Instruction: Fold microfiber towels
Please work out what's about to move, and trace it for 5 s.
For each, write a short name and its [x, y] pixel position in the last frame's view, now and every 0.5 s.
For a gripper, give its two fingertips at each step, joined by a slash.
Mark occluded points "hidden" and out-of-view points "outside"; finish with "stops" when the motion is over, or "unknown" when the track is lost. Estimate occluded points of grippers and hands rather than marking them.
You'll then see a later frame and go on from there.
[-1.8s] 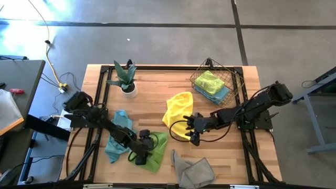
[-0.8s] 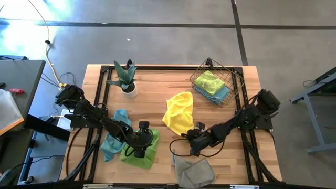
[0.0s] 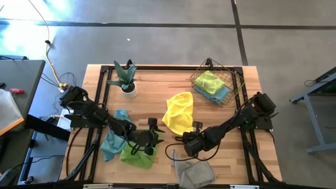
yellow microfiber towel: [180, 114] [180, 114] [180, 113] [180, 112] [181, 111] [182, 111] [180, 110] [171, 108] [165, 108] [167, 103] [169, 99]
robot's left gripper: [166, 132]/[165, 139] [175, 128]/[175, 135] [173, 121]/[173, 127] [170, 116]/[170, 122] [166, 110]/[167, 113] [164, 110]/[165, 114] [162, 111]/[162, 111] [150, 102]/[150, 102] [150, 105]/[150, 105] [146, 88]/[146, 88] [149, 86]/[149, 86]
robot's right gripper: [188, 138]/[188, 138] [185, 138]/[185, 138] [186, 135]/[186, 135] [191, 127]/[191, 127] [195, 120]/[195, 120] [194, 112]/[194, 112] [193, 109]/[193, 109] [190, 99]/[190, 99] [189, 104]/[189, 104] [192, 88]/[192, 88] [191, 87]/[191, 87]

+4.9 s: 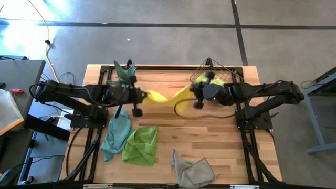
yellow microfiber towel: [169, 98] [170, 102] [169, 97] [168, 87] [169, 107] [171, 115] [172, 113] [173, 112] [173, 111] [172, 109] [169, 106]
robot's left gripper: [151, 91]/[151, 91] [149, 90]/[149, 90] [146, 87]/[146, 87] [144, 79]/[144, 79] [148, 122]/[148, 122] [150, 124]/[150, 124] [151, 106]/[151, 106] [152, 107]/[152, 107] [152, 102]/[152, 102] [152, 92]/[151, 94] [152, 105]/[151, 108]
robot's right gripper: [192, 84]/[192, 84] [192, 86]/[192, 85] [193, 83]/[193, 83] [194, 76]/[194, 76] [196, 115]/[196, 115] [195, 116]/[195, 116] [194, 106]/[194, 106] [193, 106]/[193, 106] [194, 101]/[194, 101] [191, 101]/[193, 96] [187, 110]/[189, 106]

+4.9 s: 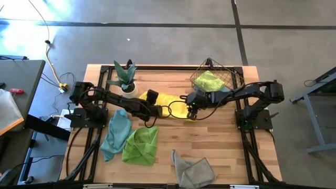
yellow microfiber towel: [169, 106] [171, 107] [172, 108] [174, 109] [175, 110] [176, 112] stops
robot's left gripper: [154, 101]/[153, 104] [145, 107]/[144, 111] [154, 117]/[153, 120] [167, 114]/[166, 117] [163, 108]/[163, 111] [157, 122]/[156, 125] [169, 117]/[168, 121] [168, 116]/[167, 119] [161, 116]/[160, 119] [150, 108]/[149, 111] [148, 98]/[147, 101]
robot's right gripper: [187, 109]/[189, 104] [192, 114]/[194, 110] [193, 113]/[194, 110] [190, 116]/[192, 113] [193, 120]/[194, 117] [193, 120]/[194, 116] [193, 123]/[194, 119] stops

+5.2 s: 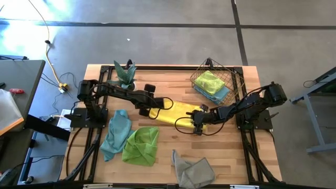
robot's left gripper: [149, 96]/[148, 99] [150, 101]/[149, 104] [151, 115]/[149, 119] [141, 111]/[140, 114] [145, 116]/[144, 119] [151, 113]/[151, 116] [145, 111]/[145, 114] [144, 111]/[143, 114] [148, 113]/[147, 116] [143, 108]/[143, 109] [143, 112]/[143, 112]

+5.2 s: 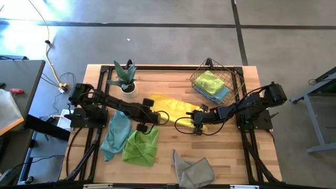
yellow microfiber towel: [176, 112] [177, 113] [179, 117] [178, 118] [179, 118] [180, 118] stops
robot's left gripper: [149, 114]/[149, 114] [153, 113]/[153, 115] [153, 125]/[153, 126] [153, 121]/[152, 122] [152, 119]/[151, 121] [152, 119]/[151, 121] [153, 119]/[153, 121] stops
robot's right gripper: [193, 123]/[194, 119] [192, 126]/[193, 122] [196, 125]/[196, 121] [192, 122]/[193, 117] [207, 125]/[209, 121] [209, 134]/[210, 130] [211, 128]/[212, 124] [208, 129]/[210, 123] [206, 132]/[206, 123] [210, 128]/[211, 119] [211, 123]/[212, 121]

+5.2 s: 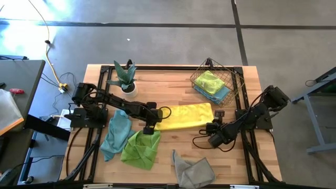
yellow microfiber towel: [183, 117] [181, 118] [172, 118] [166, 118] [161, 117] [157, 116] [158, 116] [159, 116] [163, 117] [165, 117] [166, 118]
robot's left gripper: [155, 119]/[155, 121] [161, 124]/[161, 126] [152, 135]/[152, 137] [148, 137]/[148, 139] [148, 136]/[147, 139] [144, 136]/[144, 139] [144, 135]/[144, 137] [145, 133]/[145, 135] [146, 132]/[146, 134] stops
robot's right gripper: [212, 122]/[212, 121] [200, 122]/[200, 122] [178, 116]/[178, 116] [164, 122]/[164, 122] [154, 119]/[154, 119] [150, 117]/[150, 117] [153, 109]/[153, 109] [164, 107]/[164, 107] [181, 118]/[181, 118] [195, 133]/[195, 133] [180, 117]/[180, 117]

